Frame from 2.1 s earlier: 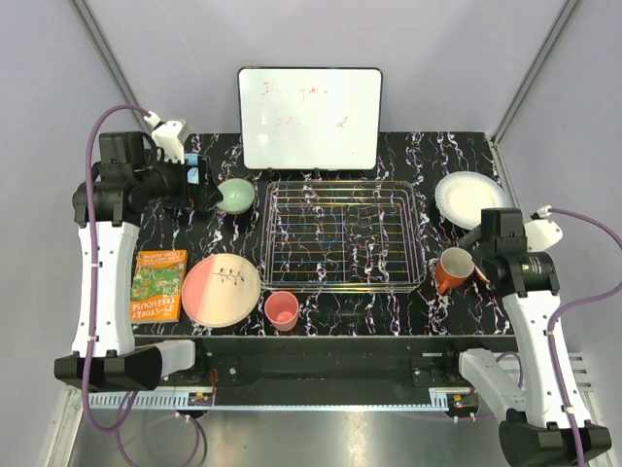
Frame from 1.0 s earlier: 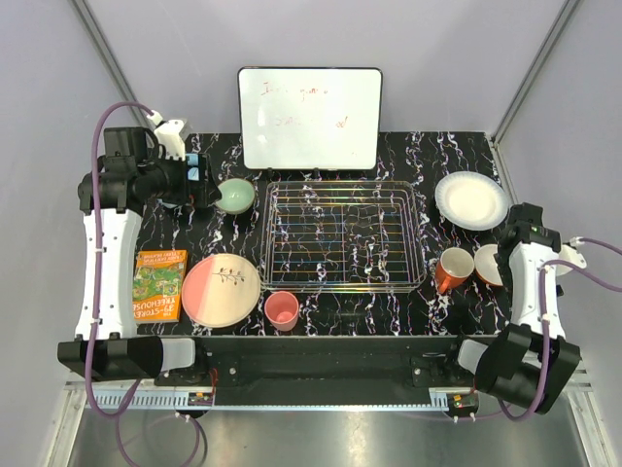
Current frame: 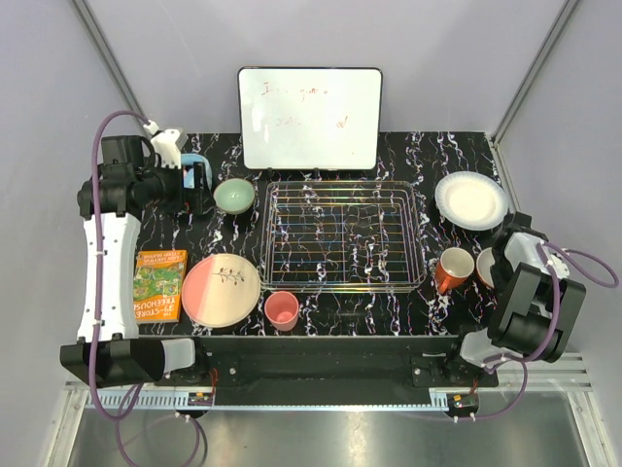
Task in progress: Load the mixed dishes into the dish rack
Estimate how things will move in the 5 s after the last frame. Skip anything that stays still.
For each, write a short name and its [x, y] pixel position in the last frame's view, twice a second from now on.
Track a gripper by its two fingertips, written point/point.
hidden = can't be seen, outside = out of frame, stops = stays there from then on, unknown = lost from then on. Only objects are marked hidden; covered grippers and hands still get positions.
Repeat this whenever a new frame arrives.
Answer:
orange bowl with white interior: [496, 268] [498, 268] [500, 256] [483, 173] [409, 183] [400, 197] [393, 205] [393, 211] [393, 216] stops
left gripper: [211, 206]/[208, 187] [209, 209]/[207, 189] [209, 209]/[207, 189] [209, 209]/[207, 189] [209, 211]/[207, 190] [208, 214]/[207, 194] [210, 222]/[208, 200] [208, 222]/[206, 199] [208, 222]/[206, 199] [208, 219]/[206, 198] [216, 215]/[218, 194]
right gripper: [496, 270]/[508, 277] [499, 270]/[507, 275] [503, 258]/[511, 262] [489, 191]/[496, 197] [411, 185]/[417, 192] [388, 203]/[394, 207] [376, 210]/[382, 214] [374, 216]/[379, 220] [371, 221]/[377, 227] [366, 223]/[375, 226] [375, 217]/[389, 206]

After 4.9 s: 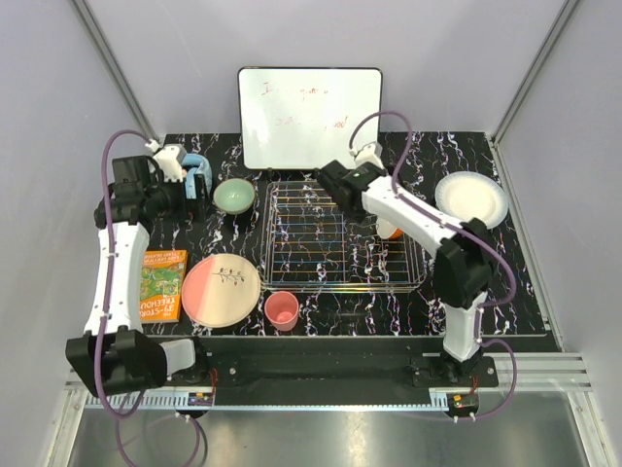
pale green bowl: [234, 196] [234, 196] [234, 196] [234, 196] [234, 196] hidden hidden hidden [315, 210] [389, 245] [409, 245]
left gripper: [208, 215]/[207, 195] [234, 216]/[244, 192] [242, 218]/[254, 194] [245, 220]/[256, 198] [246, 221]/[256, 202] [244, 217]/[250, 207] [242, 213]/[246, 207] [237, 189]/[240, 183] [323, 225]/[323, 218] [398, 250]/[400, 245] [414, 242]/[415, 237]
right gripper: [358, 219]/[372, 212] [416, 212]/[430, 193] [420, 212]/[433, 192] [408, 213]/[421, 193] [406, 216]/[419, 196] [407, 219]/[421, 200] [407, 220]/[421, 200] [411, 220]/[425, 201] [445, 229]/[461, 209] [453, 236]/[470, 216] [448, 236]/[466, 216]

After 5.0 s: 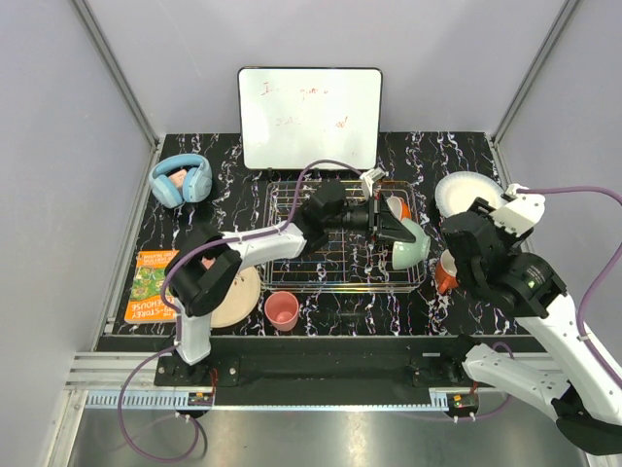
pale green bowl: [409, 244] [402, 256] [401, 260] [399, 265] stops
left gripper: [414, 241]/[415, 236] [408, 253]/[409, 248] [407, 259]/[416, 256] [406, 266]/[423, 265] [399, 262]/[419, 267] [342, 250]/[363, 229] [271, 222]/[285, 191] [240, 213]/[248, 188] [236, 215]/[243, 193] stops
right gripper: [448, 236]/[466, 216] [452, 239]/[469, 219] [450, 241]/[467, 220] [448, 242]/[465, 222] [431, 232]/[449, 213] [466, 220]/[477, 230] [472, 220]/[481, 238] [472, 225]/[481, 244] [471, 224]/[479, 243] [470, 220]/[479, 239] [470, 217]/[480, 236]

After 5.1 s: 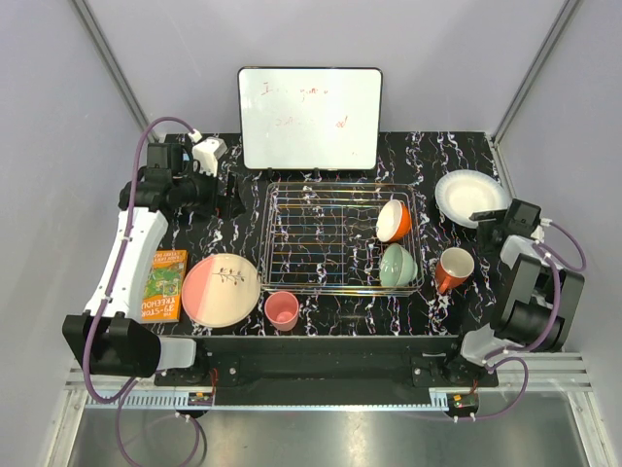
white plate: [471, 198] [471, 198] [471, 198] [471, 196] [470, 194] [442, 168] [416, 139] [377, 169] [367, 184] [365, 191] [365, 194]
left gripper: [236, 217]/[242, 196] [233, 218]/[239, 197] [233, 219]/[239, 197] [233, 221]/[239, 200] [233, 223]/[239, 202] [234, 226]/[239, 205] [235, 231]/[240, 210] stops
right gripper: [470, 216]/[480, 235] [477, 211]/[483, 228] [480, 207]/[484, 221] [481, 205]/[484, 216] [482, 204]/[485, 211] [459, 171]/[462, 178] [430, 147]/[432, 154] [384, 170]/[383, 176] [371, 183]/[370, 191] [366, 190]/[365, 197] [364, 194]/[363, 200]

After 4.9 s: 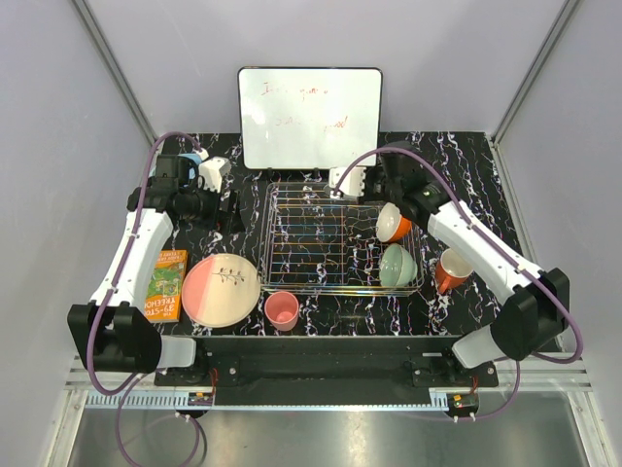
left gripper: [236, 233]/[240, 212] [235, 233]/[239, 211] [234, 233]/[238, 211] [234, 233]/[238, 211] [226, 234]/[231, 212] [195, 244]/[204, 225] [190, 260]/[206, 253] [221, 250]/[238, 247] [234, 246]/[250, 242] [244, 248]/[258, 240] [259, 240]/[270, 230]
right gripper: [364, 192]/[363, 198] [362, 200]/[361, 207] [362, 199]/[361, 207] [360, 195]/[357, 210] [354, 184]/[357, 207] [300, 198]/[318, 226] [277, 234]/[295, 264] [378, 229]/[394, 243] [412, 234]/[427, 243] [419, 234]/[432, 246] [421, 227]/[434, 239]

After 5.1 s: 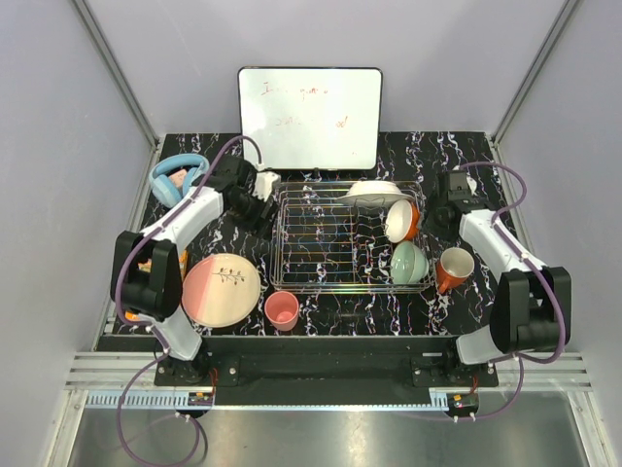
orange bowl with white interior: [402, 221] [406, 220] [408, 220] [408, 220] [408, 220] [408, 220] [408, 220] [408, 220] [412, 218] stops
pale green bowl: [409, 263] [412, 263] [414, 263] [414, 263] hidden hidden hidden [415, 262] [421, 260] stops
white plate: [374, 195] [377, 194] [379, 194] [379, 194] [379, 194] [379, 194] [379, 194] [380, 194] [384, 193] stops
wire dish rack: [352, 236] [354, 235] [355, 235] [356, 235] [356, 235] [356, 235] [356, 235] [357, 235] [362, 235] stops
left gripper: [262, 237]/[273, 228] [265, 219]/[277, 212] [252, 209]/[266, 207] [202, 253]/[218, 249] [191, 276]/[208, 276] [196, 271]/[212, 273] [195, 263]/[211, 266] [193, 254]/[209, 256] [194, 260]/[210, 262] [192, 260]/[203, 262] [193, 262]/[200, 264]
right gripper: [422, 225]/[434, 236] [428, 207]/[439, 219] [431, 194]/[445, 208] [322, 185]/[333, 211] [229, 236]/[249, 267] [225, 254]/[242, 285] [220, 258]/[236, 289] [222, 262]/[237, 293] [232, 250]/[243, 279] [236, 249]/[248, 278] [236, 252]/[245, 281]

